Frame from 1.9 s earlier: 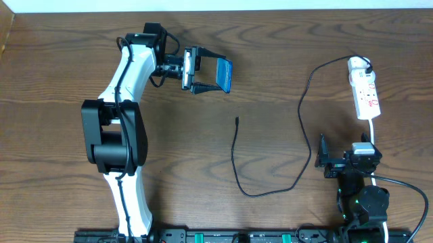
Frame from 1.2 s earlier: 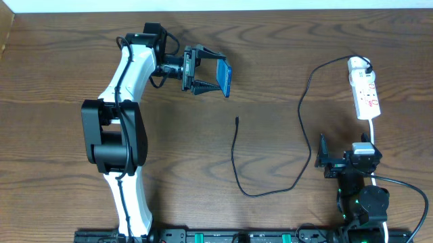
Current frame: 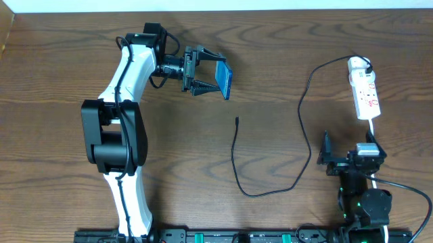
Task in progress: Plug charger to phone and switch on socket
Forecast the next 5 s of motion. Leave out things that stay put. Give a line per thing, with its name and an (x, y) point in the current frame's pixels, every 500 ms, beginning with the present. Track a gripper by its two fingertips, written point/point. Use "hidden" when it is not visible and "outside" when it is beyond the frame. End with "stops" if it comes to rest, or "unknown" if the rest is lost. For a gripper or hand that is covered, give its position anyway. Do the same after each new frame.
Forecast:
blue-screen smartphone: (224, 79) (224, 79) (224, 80) (222, 82) (217, 88) (229, 91) (241, 95) (254, 101) (256, 101) stops
robot's left gripper: (221, 85)/(225, 61) (221, 85)/(225, 61) (221, 85)/(225, 61) (220, 87)/(225, 64) (212, 95)/(220, 73) (217, 100)/(227, 78) (236, 102)/(248, 81) (252, 109)/(265, 89) (252, 109)/(265, 88) (252, 109)/(265, 88) (259, 99)/(262, 94)
robot's right gripper: (325, 132)/(365, 132) (326, 131)/(368, 127) (294, 106)/(325, 90) (275, 92)/(289, 88) (259, 95)/(274, 95) (246, 98)/(266, 98) (249, 98)/(269, 102) (248, 105)/(266, 110) (254, 105)/(264, 108) (257, 105)/(262, 107) (259, 109)/(259, 109)

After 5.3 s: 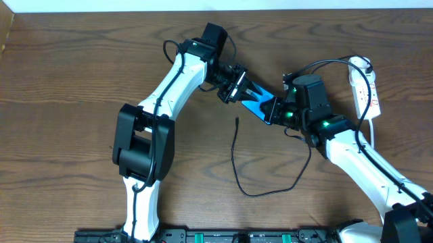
blue-screen smartphone: (259, 103) (270, 78) (271, 57) (255, 53) (242, 59) (242, 54) (241, 54) (240, 56) (240, 57) (233, 59) (218, 61)
robot's left gripper: (259, 98)/(261, 93) (250, 80)/(257, 66) (229, 54)/(248, 28) (222, 52)/(240, 23) (223, 53)/(237, 21) (224, 50)/(233, 23) (226, 44)/(231, 29) (230, 38)/(232, 32) (231, 35)/(232, 34) (232, 37)/(232, 36) (208, 38)/(209, 37)
robot's right gripper: (263, 106)/(263, 106) (281, 88)/(281, 88) (273, 59)/(273, 59) (251, 62)/(251, 62) (242, 58)/(242, 58) (243, 54)/(243, 54) (241, 56)/(241, 57) (239, 57)/(239, 57) (240, 57)/(240, 57) (241, 47)/(231, 73) (237, 51)/(232, 78)

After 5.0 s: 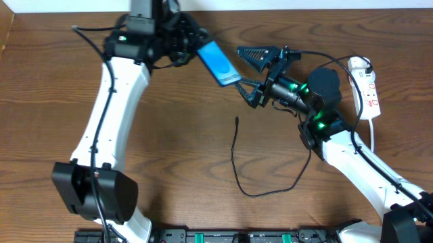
blue-screen smartphone: (218, 61) (175, 76) (161, 89) (156, 94) (156, 94) (156, 94) (155, 94) (154, 95) (155, 95) (156, 95) (161, 72)
black charger cable: (304, 133) (304, 133) (304, 133) (304, 133) (304, 133) (304, 133) (304, 133) (304, 133) (304, 133) (303, 134) (296, 140)
robot's left gripper: (208, 38)/(209, 37) (175, 57)/(176, 56) (163, 72)/(164, 71) (162, 73)/(163, 72) (162, 73)/(163, 72) (162, 73)/(163, 72) (162, 73)/(163, 72) (161, 74)/(162, 74) (161, 74)/(162, 74) (162, 73)/(163, 73) (167, 46)/(168, 46)
robot's right gripper: (237, 51)/(232, 78) (233, 81)/(241, 106) (233, 93)/(247, 111) (230, 97)/(259, 109) (223, 116)/(253, 121) (221, 126)/(248, 129) (227, 121)/(246, 123) (227, 122)/(246, 125) (237, 126)/(238, 126) (223, 125)/(223, 125) (186, 121)/(186, 121)

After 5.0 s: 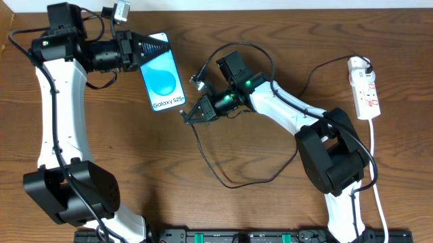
blue-screen smartphone: (161, 72) (151, 65) (142, 57) (130, 45) (123, 38) (122, 36) (133, 36) (134, 37) (139, 37) (142, 37) (143, 37)
black charger cable: (296, 140) (292, 138) (288, 136) (284, 132) (277, 126) (270, 121) (269, 120) stops
robot's left gripper: (167, 46)/(168, 46) (164, 33)/(164, 33) (142, 27)/(142, 27) (133, 18)/(133, 18) (113, 7)/(113, 6) (114, 6)/(114, 5) (127, 6)/(127, 5) (129, 6)/(129, 5) (134, 6)/(134, 5) (136, 6)/(136, 5) (141, 6)/(141, 5)
robot's right gripper: (186, 121)/(186, 121) (180, 119)/(180, 119) (175, 112)/(175, 112) (172, 107)/(172, 107) (168, 97)/(168, 97) (165, 89)/(165, 89) (164, 86)/(164, 86) (164, 83)/(164, 83) stops

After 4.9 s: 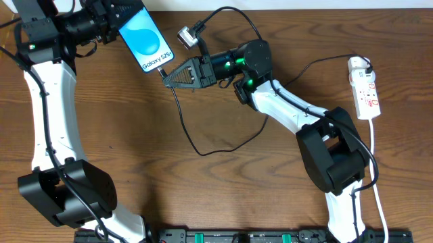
blue-screen smartphone: (143, 37) (143, 37) (143, 37) (144, 37) (148, 38) (149, 39) (134, 41) (136, 44) (157, 61) (188, 75) (199, 85)
robot's left gripper: (141, 6)/(141, 5) (140, 6)/(140, 5) (141, 6)/(141, 5) (141, 6)/(142, 5) (148, 6)/(148, 5) (153, 7)/(153, 6) (131, 11)/(131, 10) (133, 17)/(133, 16) (157, 38)/(157, 37) (195, 52)/(196, 52) (205, 65)/(206, 65)
robot's right gripper: (166, 83)/(166, 83) (166, 82)/(166, 82) (166, 82)/(166, 82) (168, 81)/(168, 81) (168, 81)/(168, 81) (172, 66)/(170, 71) (190, 54)/(193, 66) (200, 81)/(210, 92) (212, 97)/(228, 106) (229, 90)/(252, 97) (238, 88)/(262, 94)

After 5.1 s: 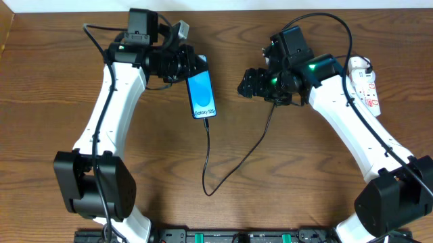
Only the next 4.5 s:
blue-screen smartphone: (200, 87) (212, 103) (223, 107) (234, 112) (238, 114) (236, 114) (237, 117) stops
black charger cable: (268, 123) (267, 125) (266, 128) (264, 131) stops
robot's left gripper: (205, 67)/(206, 67) (218, 87)/(219, 86) (235, 97)/(235, 97) (245, 98)/(246, 97) (240, 96)/(241, 96) (238, 98)/(239, 98) (238, 100)/(239, 100) (236, 104)/(243, 100) (228, 105)/(244, 99) (219, 103)/(243, 95)

